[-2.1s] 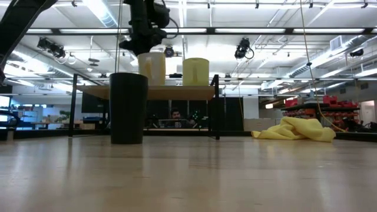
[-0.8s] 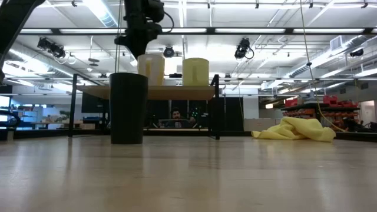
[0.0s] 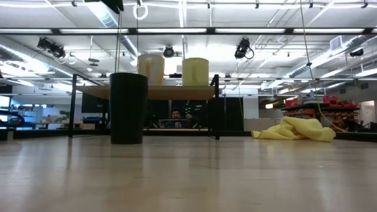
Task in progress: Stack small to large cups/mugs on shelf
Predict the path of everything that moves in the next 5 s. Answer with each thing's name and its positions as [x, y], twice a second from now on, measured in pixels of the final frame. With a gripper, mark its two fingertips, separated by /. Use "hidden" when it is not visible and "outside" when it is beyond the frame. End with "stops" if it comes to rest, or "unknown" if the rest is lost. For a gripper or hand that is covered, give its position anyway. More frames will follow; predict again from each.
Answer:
tall dark green cup: [128, 108] [128, 108] [128, 108] [128, 108] [128, 108] [125, 108] [118, 108] [112, 107] [108, 107] stops
robot's left gripper: [119, 15]/[122, 12] [100, 9]/[104, 5] [92, 37]/[95, 34] [91, 57]/[95, 53] [98, 54]/[101, 51] [98, 53]/[101, 50] [96, 54]/[99, 52] [94, 55]/[98, 52] [93, 60]/[96, 57] [96, 71]/[100, 68] [99, 82]/[104, 79]
robot's right gripper: outside outside outside [288, 31]/[289, 32] [202, 77]/[203, 78] [164, 95]/[165, 95] [141, 94]/[141, 94] [134, 89]/[134, 89] [137, 85]/[137, 85] [181, 29]/[181, 29] [192, 26]/[192, 26]

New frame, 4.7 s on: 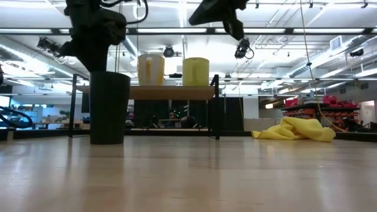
tall dark green cup: [108, 107] [108, 107] [108, 107] [111, 105] [117, 79] [116, 50] [113, 58] [118, 62] [121, 63] [120, 65] [120, 66]
robot's left gripper: [98, 78]/[103, 75] [98, 84]/[103, 82] [100, 87]/[105, 85] [104, 86]/[105, 85] [110, 65]/[110, 65] [106, 30]/[106, 30] [106, 44]/[106, 44] [114, 46]/[115, 46] [112, 51]/[112, 51] stops
robot's right gripper: [189, 22]/[190, 23] [192, 29]/[193, 29] [192, 28]/[192, 29] [192, 28]/[192, 29] [194, 28]/[194, 29] [196, 27]/[196, 28] stops

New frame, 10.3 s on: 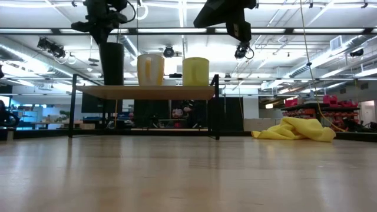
robot's left gripper: [103, 50]/[103, 50] [105, 54]/[105, 54] [105, 54]/[107, 54] [104, 51]/[108, 50] [89, 10]/[92, 7] outside outside outside outside outside outside
robot's right gripper: [196, 25]/[196, 26] [197, 25]/[197, 25] [196, 25]/[197, 25] [196, 25]/[197, 25] outside outside outside outside outside outside outside

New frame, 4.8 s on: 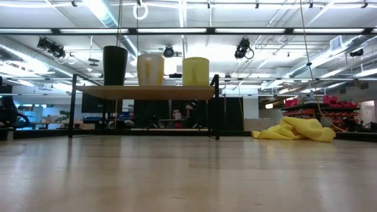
robot's left gripper: outside outside outside outside outside outside outside outside outside [87, 8]/[83, 1] [90, 7]/outside

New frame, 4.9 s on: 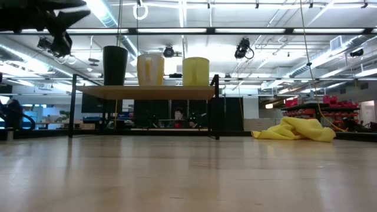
robot's left gripper: [90, 15]/[87, 7] [93, 4]/outside outside outside [85, 17]/[79, 9] [85, 19]/[79, 11] [85, 19]/[79, 12] [85, 19]/[79, 12] [85, 25]/[80, 19] [85, 46]/[80, 41] [84, 51]/[79, 46]
robot's right gripper: outside outside outside outside outside outside outside outside outside [299, 27]/[299, 28] [296, 47]/[296, 48]

